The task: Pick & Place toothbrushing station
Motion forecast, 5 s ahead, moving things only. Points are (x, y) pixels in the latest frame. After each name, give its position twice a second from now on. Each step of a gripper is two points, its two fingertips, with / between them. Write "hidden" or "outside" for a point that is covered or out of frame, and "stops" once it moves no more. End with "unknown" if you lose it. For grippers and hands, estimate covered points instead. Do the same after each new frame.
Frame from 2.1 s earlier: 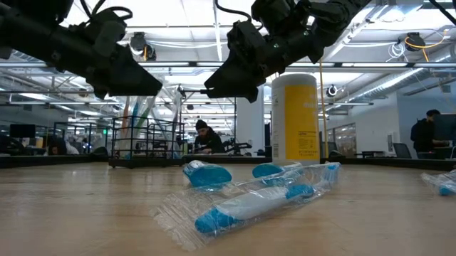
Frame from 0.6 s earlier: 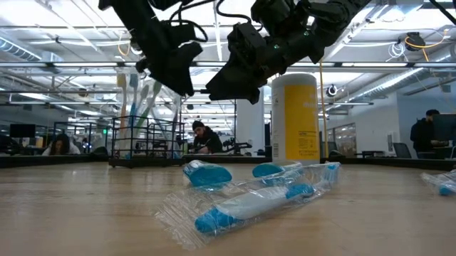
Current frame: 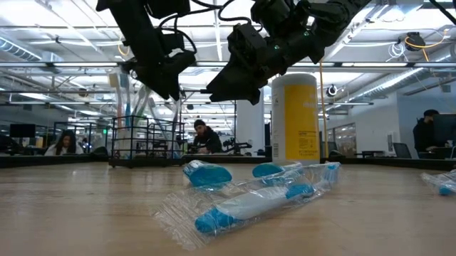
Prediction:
black wire toothbrush holder: (147, 142) (147, 142) (146, 141) (147, 142) (148, 142) (148, 142) (149, 142) (150, 143) (155, 142) (167, 138) (171, 136)
wrapped purple toothbrush: (175, 124) (174, 124) (173, 124) (174, 125) (175, 125) (176, 125) (176, 125) (178, 125) (183, 125) (195, 123) (204, 119)
wrapped green toothbrush: (138, 118) (138, 118) (137, 117) (137, 118) (136, 118) (137, 118) (137, 118) (138, 118) (142, 117) (148, 113) (149, 108)
wrapped light blue toothbrush: (128, 116) (128, 116) (127, 115) (128, 115) (128, 115) (129, 116) (130, 116) (130, 116) (131, 116) (137, 114) (135, 110)
wrapped orange toothbrush: (120, 116) (120, 116) (119, 115) (120, 115) (121, 115) (122, 116) (124, 116) (125, 116) (128, 116) (135, 114) (134, 109)
wrapped teal and white toothbrush: (162, 128) (162, 128) (161, 127) (162, 128) (163, 128) (164, 128) (166, 128) (167, 128) (172, 128) (185, 126) (195, 122)
robot's left gripper: (170, 99)/(179, 99) (161, 109)/(170, 109) (161, 117)/(170, 118) (160, 125)/(168, 127) (159, 128)/(162, 129) (159, 130)/(162, 130) (159, 129)/(165, 131) (159, 130)/(162, 131) (160, 129)/(161, 130) (170, 117)/(170, 117) (164, 108)/(164, 108)
robot's right gripper: (208, 89)/(211, 98) (208, 89)/(211, 98) (208, 89)/(211, 98) (208, 89)/(211, 98) (208, 89)/(211, 98) (208, 89)/(211, 98) (208, 89)/(211, 98) (208, 89)/(211, 98) (208, 89)/(211, 98) (209, 91)/(212, 100) (253, 99)/(257, 105)

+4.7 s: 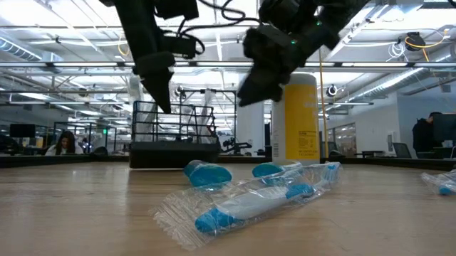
black wire toothbrush holder: (175, 135) (168, 136) (163, 137) stops
wrapped purple toothbrush: (202, 123) (206, 116) (208, 112) stops
wrapped green toothbrush: (152, 110) (146, 106) (142, 103) (142, 102) (143, 101) (142, 102) (142, 102) (142, 102) (142, 102) (137, 103) (137, 101)
wrapped light blue toothbrush: (141, 112) (130, 108) (123, 106) (121, 106) stops
wrapped orange toothbrush: (139, 112) (130, 107) (125, 105) stops
wrapped teal and white toothbrush: (194, 124) (197, 120) (198, 117) stops
robot's left gripper: (170, 113)/(170, 113) (159, 110)/(159, 110) (154, 114)/(154, 115) (153, 115)/(150, 116) (168, 86)/(164, 86) (153, 99)/(151, 97) (161, 91)/(159, 87) (163, 43)/(159, 27) (176, 25)/(178, 22) (164, 66)/(166, 66) (158, 55)/(159, 54)
robot's right gripper: (239, 97)/(242, 106) (251, 94)/(255, 100) (249, 90)/(252, 97) (250, 87)/(253, 95) (271, 115)/(273, 121) (272, 116)/(275, 125) (258, 100)/(261, 110) stops

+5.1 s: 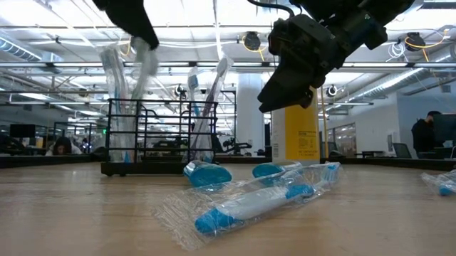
small teal mouthwash bottle: (276, 173) (276, 173) (276, 173) (271, 172) (265, 171) (256, 171) (251, 132) (185, 53) (184, 92) (175, 110) (170, 123)
robot's left gripper: (158, 48)/(159, 46) (130, 5)/outside (111, 32)/(109, 28) (112, 32)/(110, 28) (117, 35)/(118, 31) stops
robot's right gripper: (259, 100)/(261, 110) (261, 102)/(262, 111) (304, 129)/(288, 130) (300, 156)/(282, 155) (300, 189)/(281, 186) (289, 182)/(280, 181) (280, 129)/(271, 127) (213, 51)/(205, 44) (201, 75)/(193, 69) (194, 89)/(184, 82) (190, 110)/(180, 103)

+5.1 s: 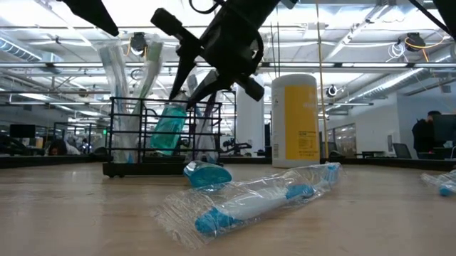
small teal mouthwash bottle: (170, 126) (166, 134) stops
wrapped blue and white toothbrush: (446, 184) (446, 184) (446, 184) (446, 184) (446, 184) (445, 184) (442, 182) (441, 181) (410, 166) (328, 99) (258, 32)
robot's right gripper: (187, 109)/(176, 102) (186, 110)/(170, 100) (189, 91)/(174, 77) (219, 30)/(217, 28) (363, 79)/(360, 86) outside outside (441, 176)/(452, 180) (399, 163)/(399, 163) (309, 78)/(309, 78) (256, 6)/(256, 6)

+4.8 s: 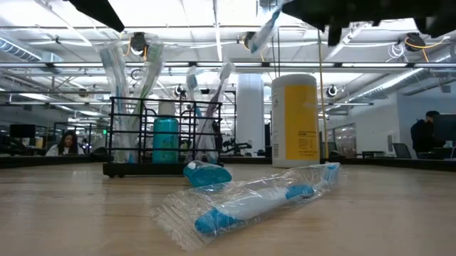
wrapped blue and white toothbrush: (271, 21) (237, 47) (203, 73) (204, 81) (205, 88) (202, 99) (200, 105) stops
wrapped purple toothbrush: (209, 112) (209, 112) (209, 112) (207, 114) (205, 116) (204, 117) (204, 117) (203, 117) stops
wrapped teal and white toothbrush: (200, 116) (200, 116) (200, 116) (204, 116) (207, 117) stops
robot's right gripper: (281, 9)/(281, 9) (215, 28)/(215, 28) (207, 52)/(207, 52) (208, 71)/(208, 71) (211, 79)/(211, 79) (207, 76)/(208, 75) (210, 27)/(215, 31) (194, 71)/(199, 70) (217, 44)/(225, 49) (228, 59)/(237, 69) (233, 64)/(244, 77)

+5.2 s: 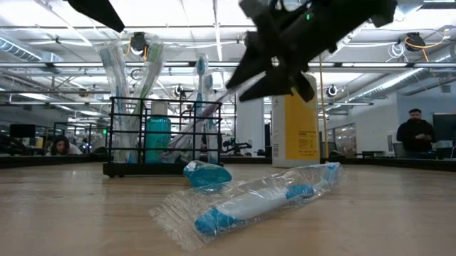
wrapped purple toothbrush: (201, 119) (201, 119) (203, 118) (206, 97) (217, 97) (216, 103) (213, 106) stops
robot's left gripper: (124, 31)/(125, 29) (124, 31)/(125, 29) (124, 31)/(125, 29) (124, 31)/(125, 29) (125, 30)/(126, 28) (133, 22)/(134, 19) (136, 28)/(139, 25) (136, 30)/(139, 27) (132, 33)/(133, 27) (89, 43)/(87, 34) outside
robot's right gripper: (229, 90)/(240, 100) (222, 88)/(233, 97) (222, 92)/(227, 97) (220, 54)/(222, 57) (231, 59)/(232, 62) (223, 44)/(223, 47) (216, 41)/(216, 44) (211, 68)/(211, 72) (211, 62)/(213, 68) (232, 34)/(232, 43) (235, 26)/(236, 32)

